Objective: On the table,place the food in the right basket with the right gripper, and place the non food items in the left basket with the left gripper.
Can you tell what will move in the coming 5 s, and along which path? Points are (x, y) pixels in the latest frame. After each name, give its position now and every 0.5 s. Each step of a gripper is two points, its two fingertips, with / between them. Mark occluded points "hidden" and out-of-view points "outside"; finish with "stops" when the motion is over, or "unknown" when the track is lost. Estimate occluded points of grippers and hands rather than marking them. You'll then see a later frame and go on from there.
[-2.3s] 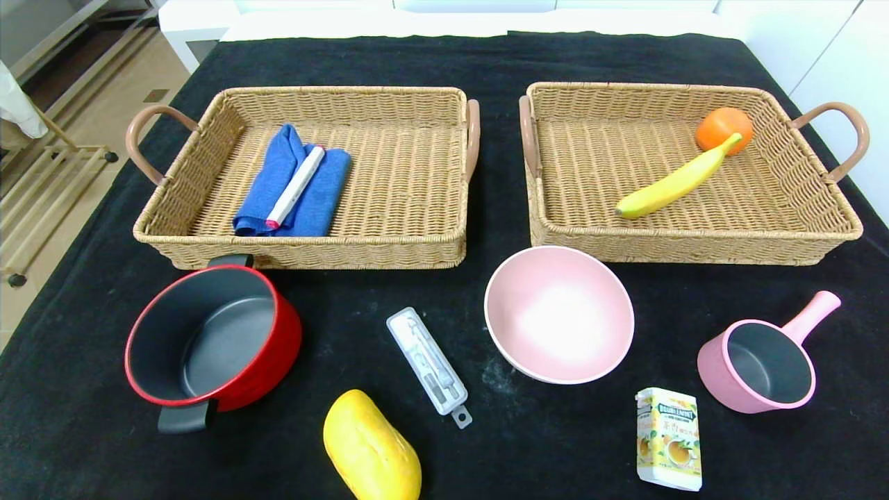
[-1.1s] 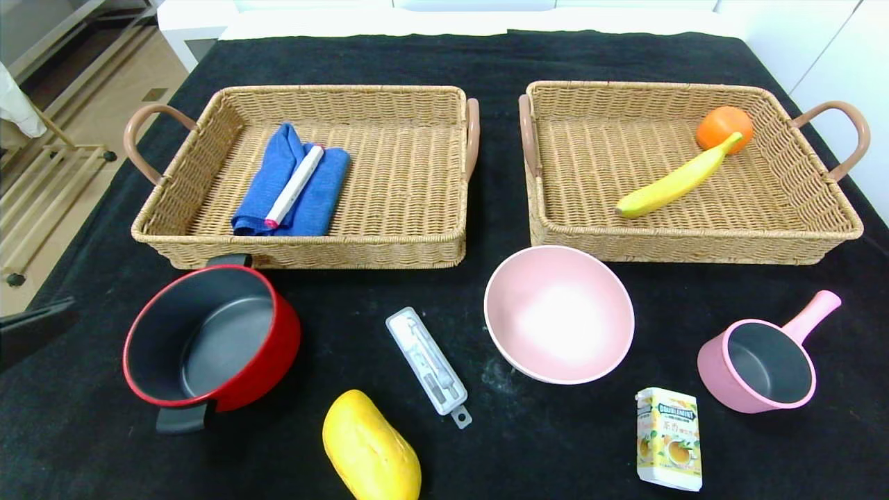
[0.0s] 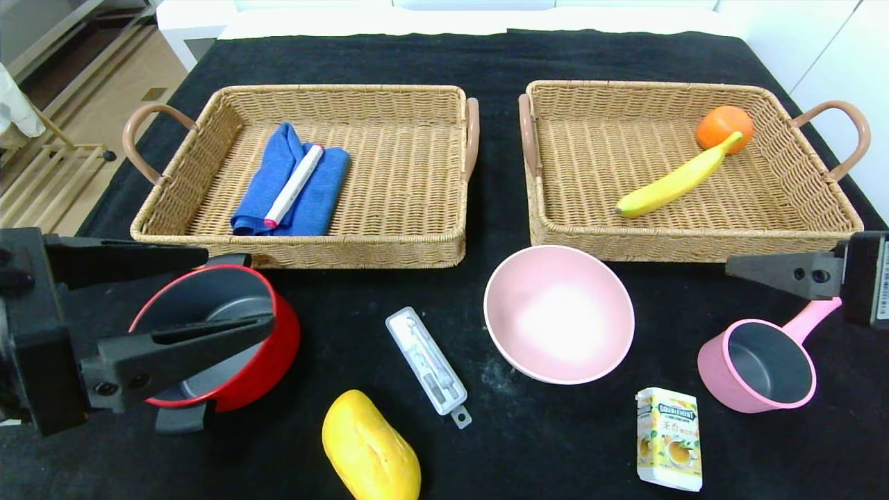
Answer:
small juice carton: (670, 439) (670, 439) (670, 439) (670, 439) (670, 439) (670, 439) (670, 439) (666, 439) (662, 440) (670, 438) (705, 407)
left gripper: (208, 256)/(274, 324) (216, 241)/(286, 306) stops
right gripper: (725, 267)/(733, 271) (690, 305)/(696, 305) (656, 357)/(665, 354) (640, 402)/(652, 393) (626, 416)/(658, 407) (612, 422)/(667, 415) (598, 428)/(677, 424) (605, 433)/(675, 428) (616, 437)/(671, 432) (630, 436)/(675, 432) (662, 408)/(693, 405)

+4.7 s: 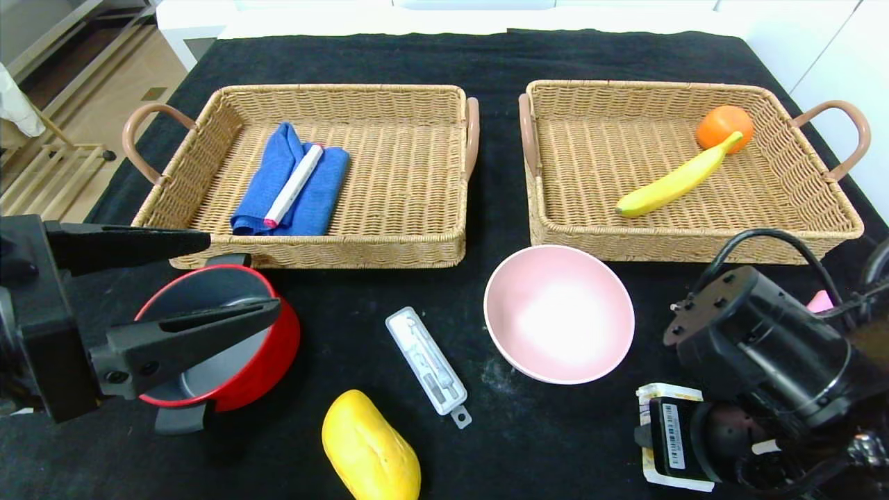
small juice carton: (675, 436) (719, 393) (761, 302) (786, 198) (802, 152) (802, 143) (776, 164) (755, 189) stops
left gripper: (211, 240)/(281, 306) (211, 240)/(281, 306) (207, 238)/(277, 305) (201, 236)/(272, 304) (197, 235)/(268, 304) (194, 234)/(265, 303) (190, 232)/(260, 304) stops
right gripper: (635, 435)/(678, 431) (675, 394)/(700, 391) (713, 305)/(733, 307) (742, 199)/(757, 208) (763, 153)/(773, 166) (764, 146)/(775, 158) (756, 146)/(771, 166) (741, 149)/(763, 170) (726, 162)/(745, 180) (699, 191)/(710, 201) (655, 231)/(666, 238)

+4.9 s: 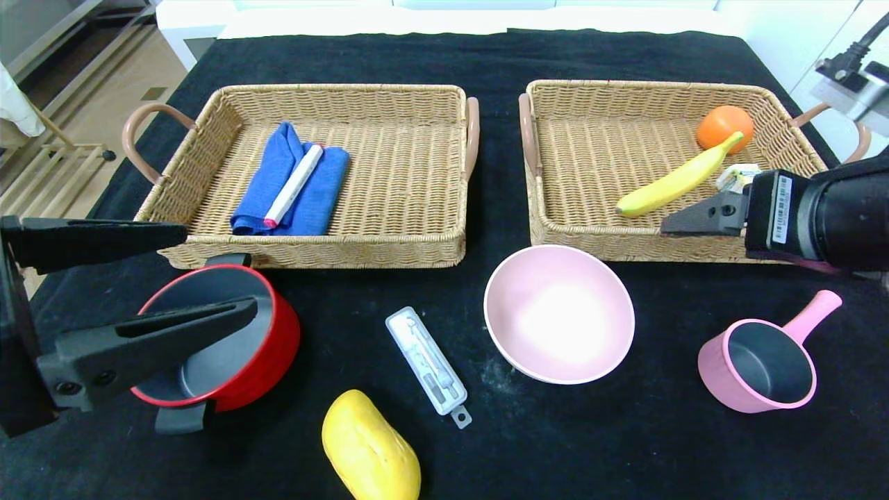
pink bowl: (558, 314) (558, 314) (558, 314) (558, 314) (558, 314) (558, 314) (541, 321) (540, 321) (543, 304) (547, 279) (539, 223)
right gripper: (661, 225)/(672, 232) (616, 269)/(627, 276) (583, 291)/(611, 299) (553, 310)/(597, 319) (543, 314)/(597, 329) (542, 319)/(597, 334) (568, 326)/(585, 332) (572, 326)/(582, 331) (573, 313)/(582, 317) (575, 292)/(582, 297) (567, 245)/(574, 252)

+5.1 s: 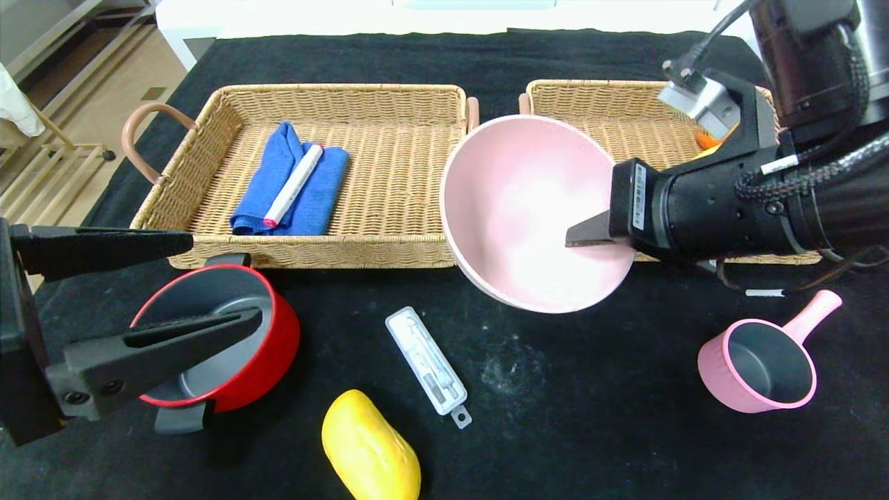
pink bowl: (538, 214) (484, 147) (451, 138) (423, 145) (396, 151) (404, 160) (399, 193) stops
right gripper: (565, 237)/(572, 244) (519, 182)/(525, 189) (490, 172)/(496, 179) (465, 174)/(471, 181) (440, 175)/(447, 182) (442, 177)/(452, 185) (425, 169)/(468, 192) (424, 161)/(460, 181) (431, 154)/(457, 171) (481, 163)/(495, 175) (571, 187)/(582, 196)

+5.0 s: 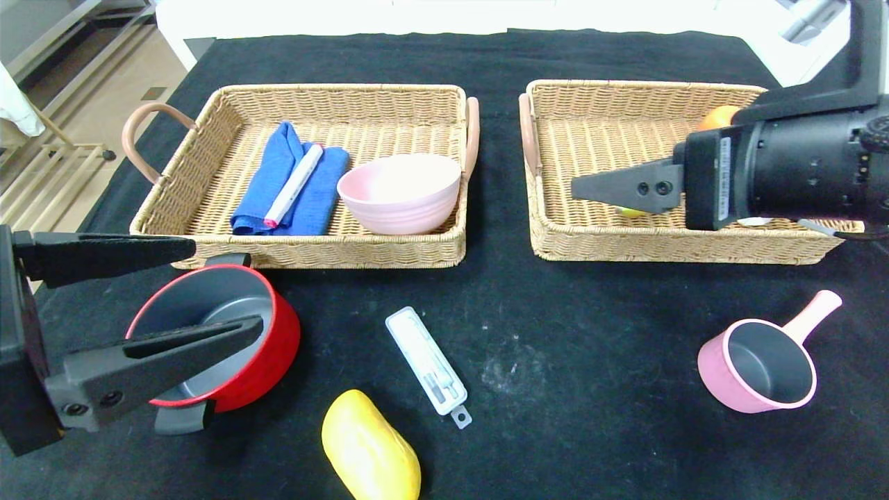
right gripper: (571, 187)/(582, 196) (662, 237)/(671, 243) (724, 287)/(729, 287) (757, 316)/(760, 318) (772, 331)/(775, 340) (773, 345)/(782, 355) (758, 351)/(786, 369) (739, 360)/(793, 382) (741, 368)/(795, 390) (762, 385)/(788, 398) (768, 389)/(777, 395)

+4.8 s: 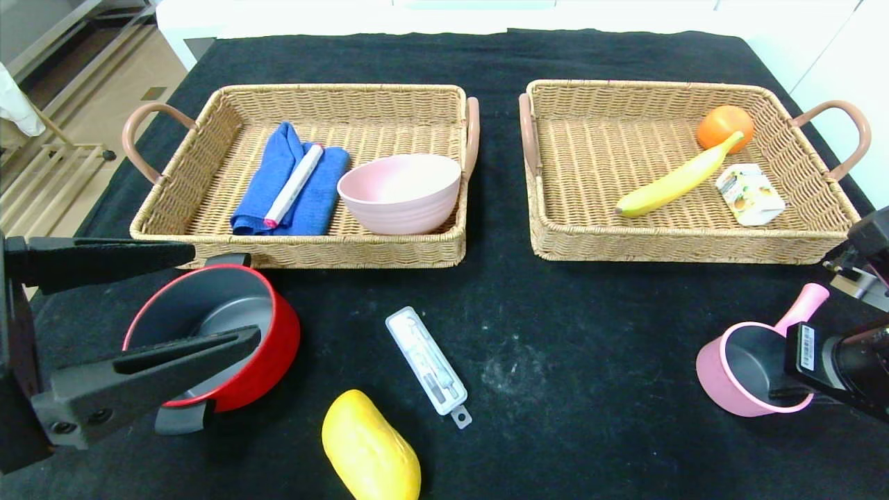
small pink saucepan: (760, 362) (754, 353) (729, 336) (675, 345) (618, 379) (573, 379) (554, 376) (543, 375) (536, 378) stops
right gripper: (771, 393)/(781, 399) (762, 384)/(772, 390) (736, 365)/(746, 372) (684, 366)/(693, 375) (625, 378)/(635, 389) (586, 376)/(596, 386) (567, 379)/(576, 387) (555, 378)/(565, 386) (537, 380)/(575, 388) (535, 374)/(577, 382) (562, 354)/(590, 361)

